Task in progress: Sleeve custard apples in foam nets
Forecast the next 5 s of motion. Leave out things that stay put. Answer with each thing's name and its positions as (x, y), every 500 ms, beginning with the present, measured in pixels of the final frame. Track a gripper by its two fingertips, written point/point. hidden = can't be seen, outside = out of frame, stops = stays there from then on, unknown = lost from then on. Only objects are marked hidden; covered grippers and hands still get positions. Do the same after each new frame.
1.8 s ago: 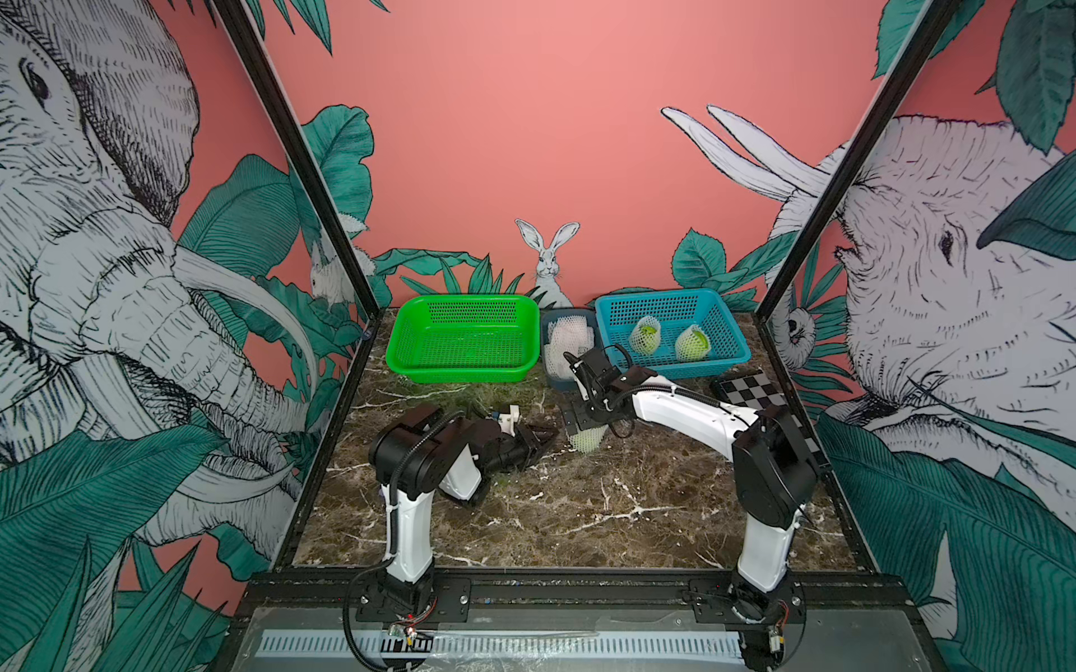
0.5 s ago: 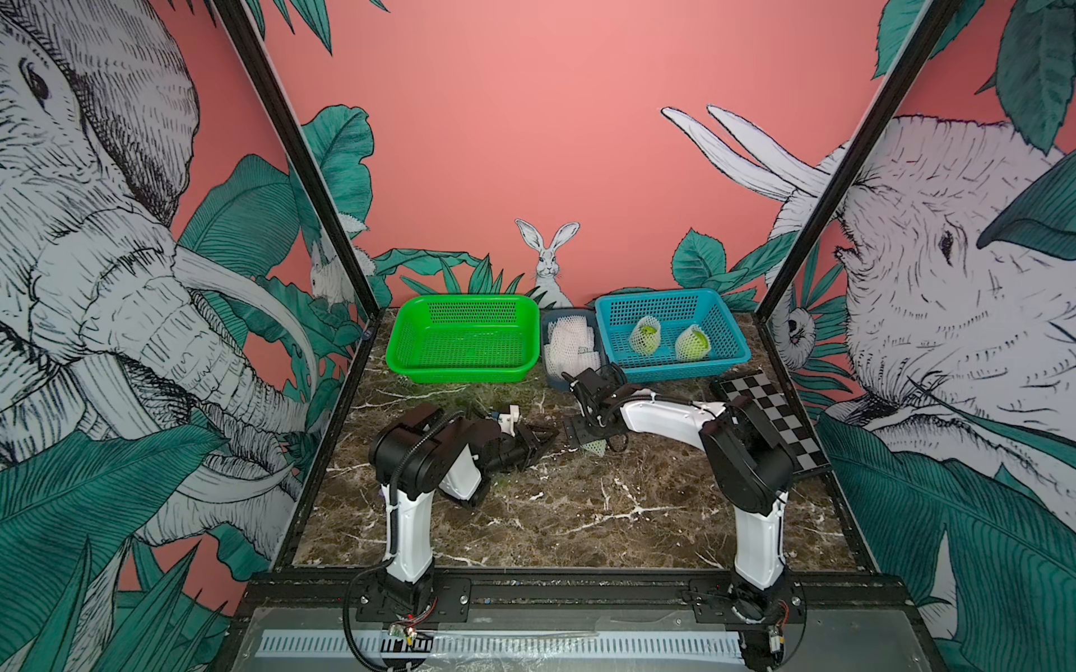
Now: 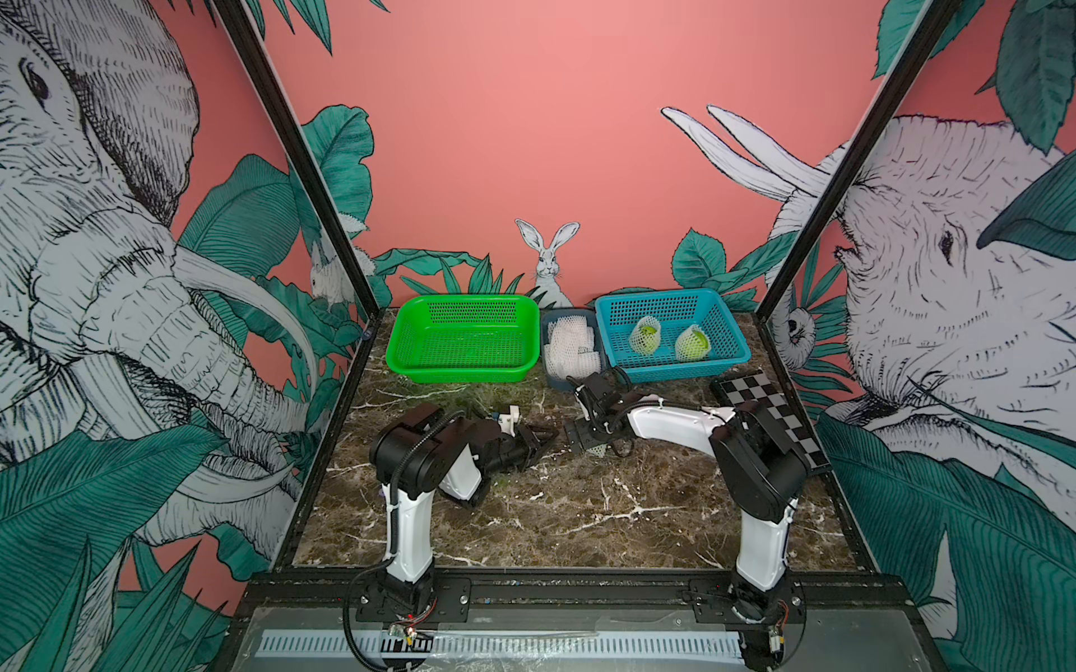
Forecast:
custard apple in white foam net: (594, 438) (594, 438) (595, 437) (596, 436) (597, 435) (597, 435) (597, 435) (594, 415) (590, 390) (588, 358) (591, 363)
left gripper: (560, 430)/(555, 445) (560, 430)/(555, 445) (560, 430)/(555, 445) (560, 430)/(555, 445) (560, 430)/(555, 445) (560, 430)/(555, 445) (560, 430)/(555, 445) (559, 412)/(554, 425) (559, 389)/(553, 400) (557, 375)/(551, 385) (549, 385)/(545, 395)
right gripper: (577, 454)/(568, 427) (573, 444)/(568, 418) (575, 444)/(569, 419) (577, 445)/(570, 421) (578, 445)/(572, 422) (578, 446)/(571, 422) (578, 447)/(570, 423) (578, 423)/(573, 404) (578, 393)/(577, 379) (585, 358)/(587, 349) (587, 363)/(589, 354)

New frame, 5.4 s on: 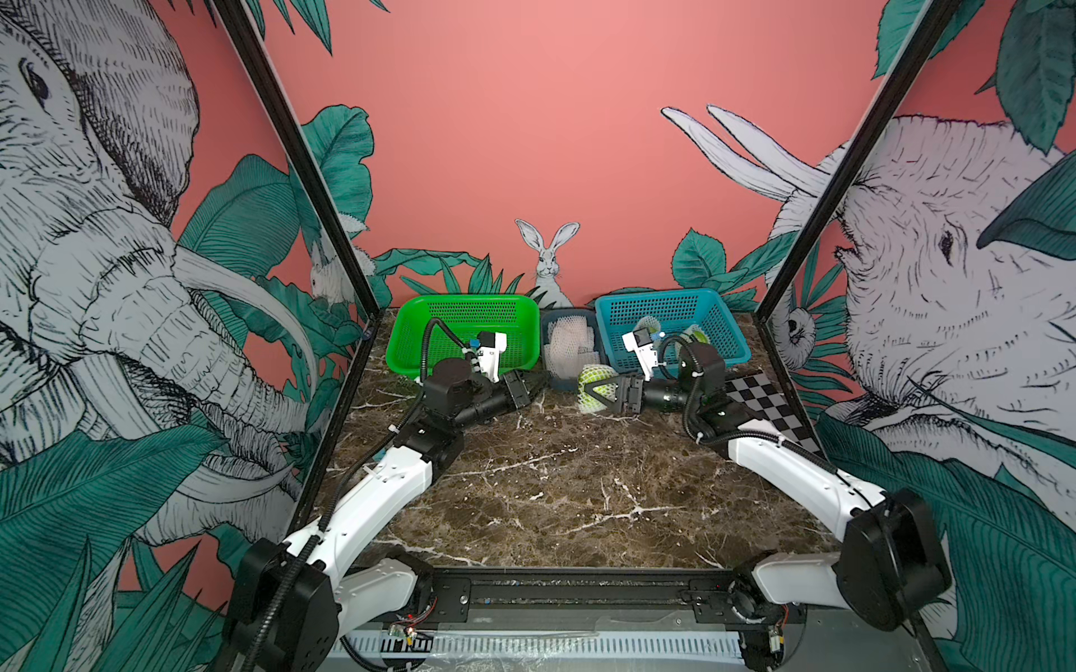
custard apple in white foam net: (597, 388) (595, 413) (594, 419) (594, 420) (594, 429) (594, 442) (593, 447) (592, 448) stops
left gripper: (548, 373)/(545, 385) (557, 386)/(555, 395) (570, 396)/(569, 404) (577, 400)/(575, 408) (576, 410)/(574, 418) (575, 428)/(573, 436) (575, 440)/(572, 448) (574, 447)/(571, 456) stops
right gripper: (583, 390)/(587, 380) (581, 421)/(587, 408) (578, 430)/(587, 417) (577, 432)/(587, 418) (578, 440)/(588, 426) (578, 451)/(588, 438) (578, 457)/(588, 443) (576, 460)/(587, 445) (578, 461)/(589, 446) (593, 454)/(601, 442) (609, 447)/(613, 438)

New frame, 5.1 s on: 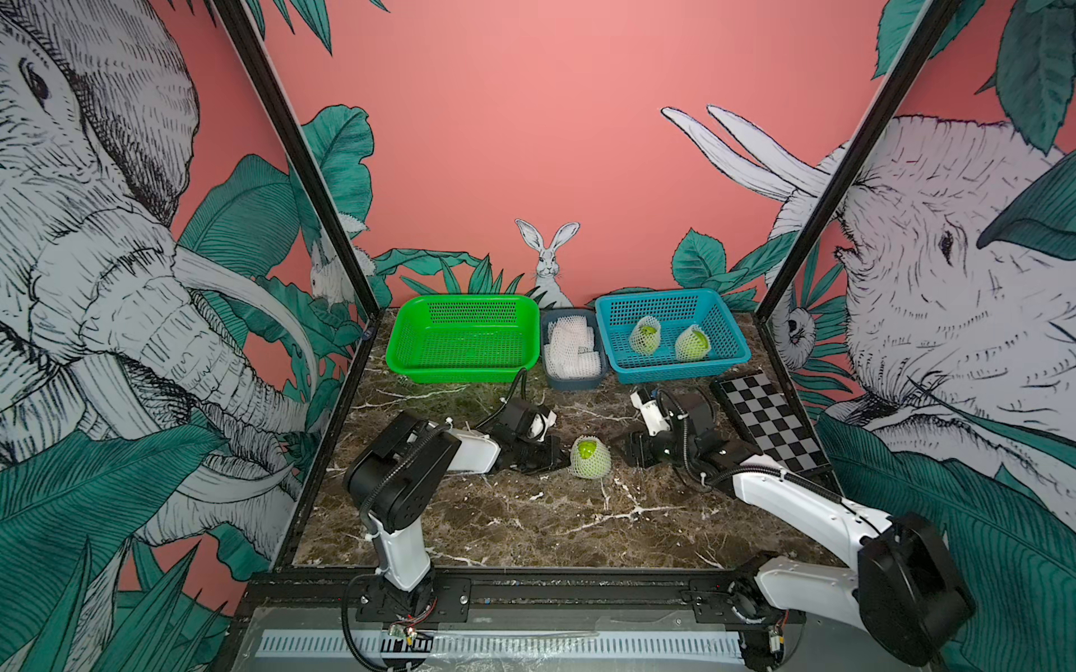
right gripper: (612, 445)/(615, 437) (612, 456)/(615, 446) (610, 460)/(611, 450) (609, 462)/(610, 452) (609, 464)/(610, 454) (609, 461)/(611, 451) (612, 445)/(615, 437) (593, 472)/(591, 451) (585, 484)/(579, 460) (586, 478)/(581, 457) (587, 463)/(589, 447)

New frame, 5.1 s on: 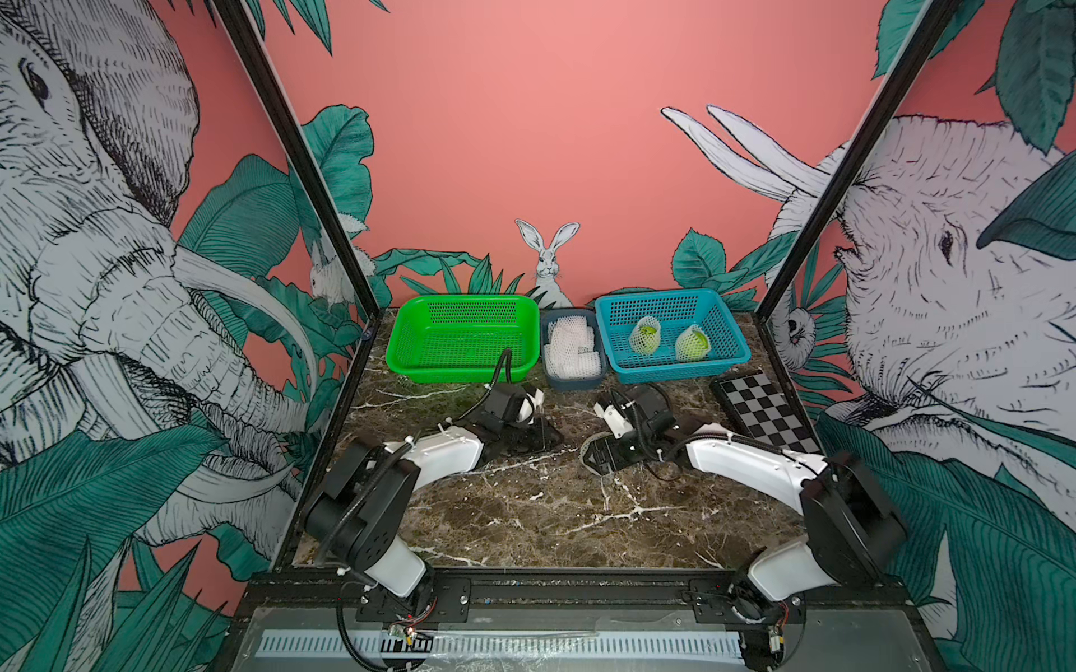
custard apple in white foam net: (600, 454) (608, 384) (624, 318) (634, 313) (630, 348) stops
left gripper: (565, 435)/(563, 444) (553, 408)/(551, 416) (556, 397)/(552, 406) (561, 392)/(557, 401) (563, 395)/(560, 403) (563, 396)/(560, 405) (563, 396)/(560, 405) (562, 397)/(559, 405) (546, 394)/(543, 404) (478, 391)/(473, 398) (452, 404)/(445, 407)
right gripper: (587, 460)/(590, 445) (597, 386)/(604, 377) (614, 318)/(626, 312) (619, 314)/(631, 304) (617, 354)/(619, 338) (615, 358)/(617, 339) (613, 360)/(613, 339) (616, 359)/(617, 337) (643, 359)/(646, 340) (676, 404)/(682, 391) (687, 432)/(696, 423)

